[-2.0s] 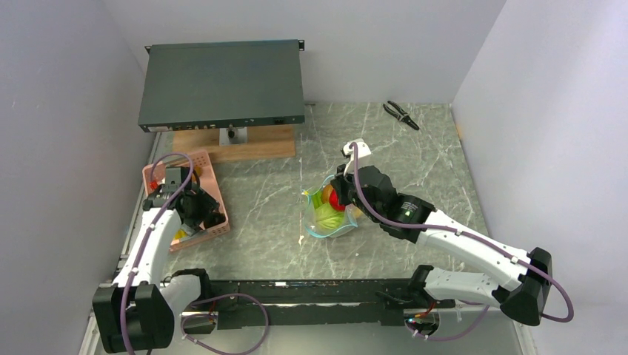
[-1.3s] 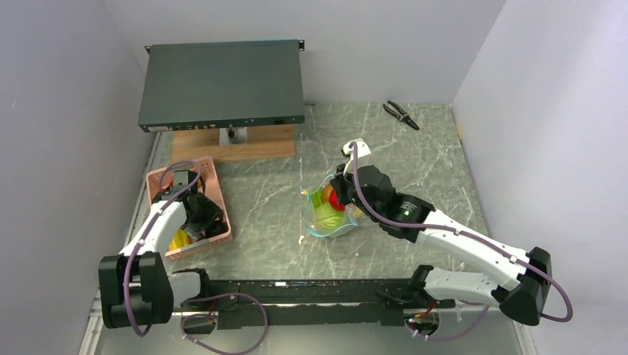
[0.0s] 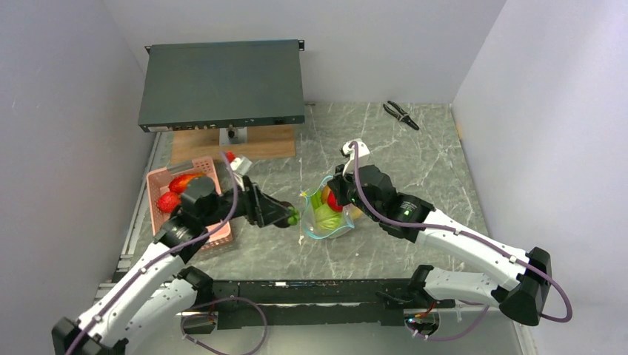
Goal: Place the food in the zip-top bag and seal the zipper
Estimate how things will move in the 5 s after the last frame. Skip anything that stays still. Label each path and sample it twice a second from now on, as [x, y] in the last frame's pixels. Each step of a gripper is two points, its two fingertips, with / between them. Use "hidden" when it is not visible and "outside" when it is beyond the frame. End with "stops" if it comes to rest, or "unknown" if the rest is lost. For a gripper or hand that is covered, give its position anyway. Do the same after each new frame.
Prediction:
clear zip-top bag with blue zipper: [330, 210] [330, 210] [329, 209] [331, 209] [331, 209] [330, 209] [325, 210] [315, 213] [310, 215] [297, 210] [297, 207]
dark purple mangosteen: [286, 216] [319, 216] [318, 210] [314, 210] [311, 214] [312, 219] [309, 220] [304, 221] [301, 223] [296, 219] [296, 214]
pale green cabbage: [328, 218] [328, 219] [325, 220] [323, 221] [322, 219] [321, 219] [317, 220] [310, 224] [302, 227] [283, 226] [284, 225]
round red apple: [337, 201] [336, 202] [335, 202] [335, 203] [335, 204] [335, 204] [330, 207] [321, 214] [318, 215] [309, 209] [308, 205]
yellow-orange round fruit: [353, 210] [353, 211] [353, 213] [353, 216] [353, 217] [353, 216] [347, 220] [334, 229] [330, 232] [310, 232] [310, 228]
green starfruit: [317, 200] hidden hidden [321, 197] [319, 197] [318, 197] [313, 198] [304, 201] [302, 202] hidden hidden
brown kiwi: [328, 193] [327, 194] hidden hidden hidden hidden hidden hidden hidden [296, 203] [295, 201]
robot's left gripper: [282, 204]/[290, 210] [318, 206]/[331, 215] [315, 201]/[330, 207] [305, 200]/[326, 205] [297, 201]/[321, 207] [284, 211]/[301, 214] [297, 216]/[297, 216] [302, 198]/[302, 198] [285, 209]/[285, 209] [286, 206]/[286, 206] [286, 200]/[286, 200]
robot's right gripper: [329, 182]/[329, 182] [328, 184]/[329, 184] [327, 187]/[327, 187] [328, 188]/[328, 188] [328, 188]/[328, 188] [328, 188]/[328, 188] [325, 190]/[326, 190] [305, 203]/[305, 203] [312, 199]/[312, 199] [305, 196]/[305, 196] [305, 185]/[305, 185]

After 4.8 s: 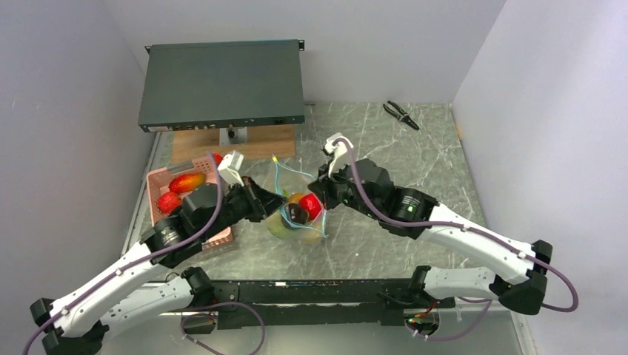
clear zip-top bag with blue zipper: [296, 205] [297, 211] [298, 216] [298, 211] [301, 214] [305, 218] [299, 216] stops
pale green cabbage: [283, 224] [287, 227] [287, 233] [287, 231] [293, 231] [295, 231] [289, 232] stops
yellow-orange round fruit: [309, 229] [311, 225] [312, 227] [314, 232] [323, 225] [328, 224] [318, 229] [314, 232] stops
green starfruit: hidden [279, 221] [281, 225] [273, 223] [278, 222] [288, 210] hidden hidden hidden hidden hidden
robot's left gripper: [286, 198]/[286, 198] [285, 204]/[285, 204] [287, 217]/[287, 217] [293, 201]/[293, 201] [294, 204]/[294, 204] [293, 210]/[293, 210] [285, 207]/[285, 207] [286, 210]/[286, 210] stops
robot's right gripper: [309, 185]/[309, 185] [302, 189]/[302, 188] [307, 199]/[307, 199] [305, 186]/[305, 186] [297, 195]/[297, 195] [295, 205]/[296, 205] [306, 197]/[308, 196] [292, 202]/[299, 194] [291, 219]/[297, 211] [292, 229]/[306, 210] [297, 228]/[314, 207]

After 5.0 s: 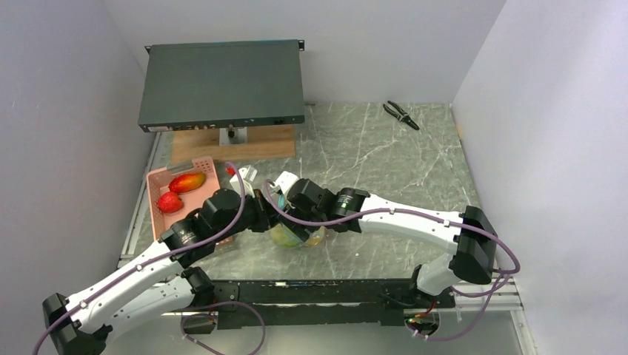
round red apple: hidden hidden hidden hidden [309, 206] [308, 205] [310, 222] hidden hidden [314, 214] hidden
yellow-orange round fruit: [314, 235] [312, 234] [313, 231] [314, 228] [315, 226] [314, 225] [310, 249] [303, 247] [311, 244] [314, 246] [318, 240]
robot's left gripper: [285, 214]/[285, 214] [285, 214]/[285, 214] [285, 214]/[285, 214] [284, 214]/[284, 214] [284, 215]/[284, 215] [284, 215]/[284, 215] [287, 208]/[287, 208] [289, 206]/[289, 206] [292, 208]/[292, 208] [288, 207]/[288, 207] [266, 205]/[281, 195]
robot's right gripper: [298, 228]/[314, 207] [301, 227]/[311, 214] [293, 216]/[305, 203] [284, 207]/[301, 193] [290, 209]/[313, 190] [315, 206]/[332, 196] [292, 221]/[292, 221] [288, 223]/[289, 221] [284, 224]/[298, 210] [281, 227]/[295, 213] [300, 210]/[300, 210]

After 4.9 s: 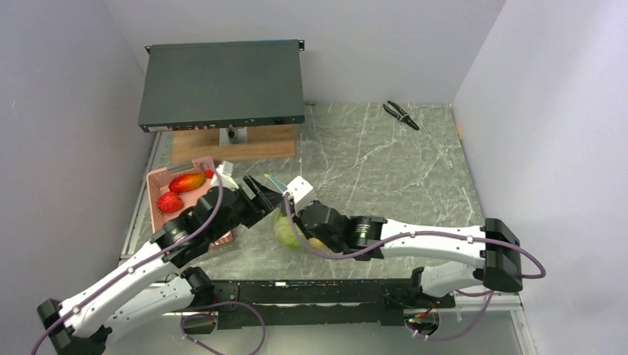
clear zip-top bag with blue zipper: [300, 220] [304, 224] [307, 228] [307, 230] [307, 231] [299, 230] [286, 231] [286, 241] [287, 249] stops
dark purple mangosteen: hidden hidden [291, 217] [291, 220] [291, 222] [283, 223] [272, 226] [270, 238] [270, 244] stops
pale green cabbage: [289, 232] [297, 237] [303, 241] [306, 244] [306, 245] [297, 243] [289, 245] [290, 256] [290, 263] stops
round red apple: hidden hidden [312, 217] [313, 219] [313, 221] [303, 215] [292, 215] [291, 225] [293, 235] [294, 239] [296, 239]
yellow-orange round fruit: [317, 240] [324, 237] [328, 236] [330, 238] [330, 240] [318, 234] hidden [306, 246] [306, 249] stops
green starfruit: hidden hidden [283, 234] [285, 237] [285, 239] [273, 237] [260, 240] [260, 253] [259, 258] stops
robot's left gripper: [270, 207]/[285, 196] [252, 203]/[272, 212] [255, 200]/[275, 215] [261, 196]/[278, 213] [275, 201]/[286, 215] [279, 206]/[279, 206] [281, 213]/[281, 213] [278, 232]/[278, 232] stops
robot's right gripper: [297, 212]/[297, 211] [306, 209]/[306, 208] [312, 216]/[312, 216] [311, 220]/[311, 220] [311, 221]/[311, 221] [311, 212]/[314, 205] [286, 229]/[294, 204] [296, 229]/[297, 220] [282, 238]/[283, 216] [278, 235]/[277, 225] [272, 230]/[272, 226]

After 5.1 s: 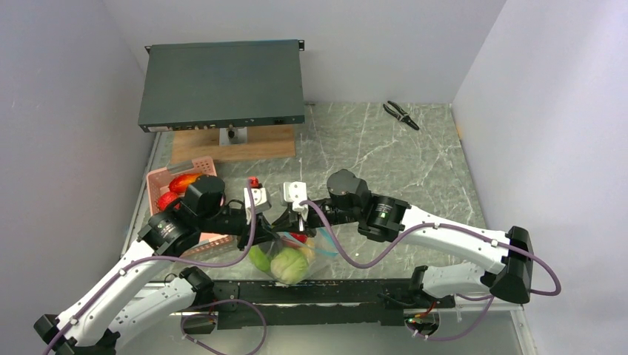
clear zip-top bag with blue zipper: [287, 252] [285, 253] [281, 246] [261, 234] [262, 233] [269, 235] [277, 235] [287, 232] [305, 225] [366, 201] [349, 202]
dark purple mangosteen: [272, 246] [271, 244] [265, 236] [239, 224] [241, 224] [252, 227] [262, 227] [270, 224] [277, 221] hidden hidden
pale green cabbage: [289, 266] [285, 264] [281, 258] [258, 247] [257, 246] [264, 248] [272, 248] [285, 246] [304, 237] [360, 193] hidden
round red apple: [296, 239] [291, 239] [288, 230] [264, 216] [266, 216] [276, 219] [285, 221] [293, 220] [300, 219] hidden [358, 189]
yellow-orange round fruit: [305, 252] [302, 253] [301, 246] [281, 233] [279, 234] [282, 238] [289, 239] [301, 236] [312, 233] hidden [369, 187]
green starfruit: [260, 259] [257, 256] [252, 250] [230, 243] [232, 242] [242, 242] [252, 242] [262, 242] [271, 242] hidden hidden
robot's left gripper: [279, 237]/[279, 237] [273, 233]/[273, 233] [264, 222]/[264, 222] [229, 206]/[229, 206] [210, 205]/[210, 205] [251, 214]/[251, 214] [273, 222]/[273, 222] [273, 226]/[273, 226] [257, 204]/[273, 227] [236, 195]/[259, 213] [212, 192]/[240, 201]
robot's right gripper: [271, 228]/[271, 227] [278, 229]/[278, 228] [288, 227]/[288, 226] [302, 225]/[302, 224] [303, 225]/[303, 224] [305, 234]/[307, 224] [293, 242]/[296, 222] [284, 226]/[285, 225] [299, 204]/[299, 204] [370, 171]/[370, 171] [332, 201]/[332, 200]

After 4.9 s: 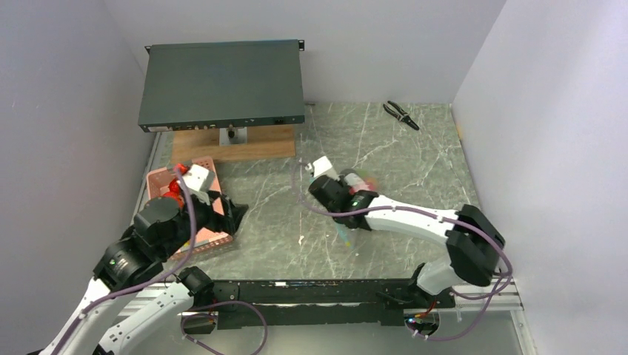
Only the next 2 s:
robot's left gripper: [220, 193]/[247, 204] [195, 208]/[223, 206] [198, 201]/[223, 198] [178, 180]/[202, 179] [157, 179]/[182, 180]
robot's right gripper: [336, 196]/[337, 196] [316, 212]/[329, 204] [330, 176]/[361, 165] [407, 148]/[444, 145] [423, 147]/[460, 151]

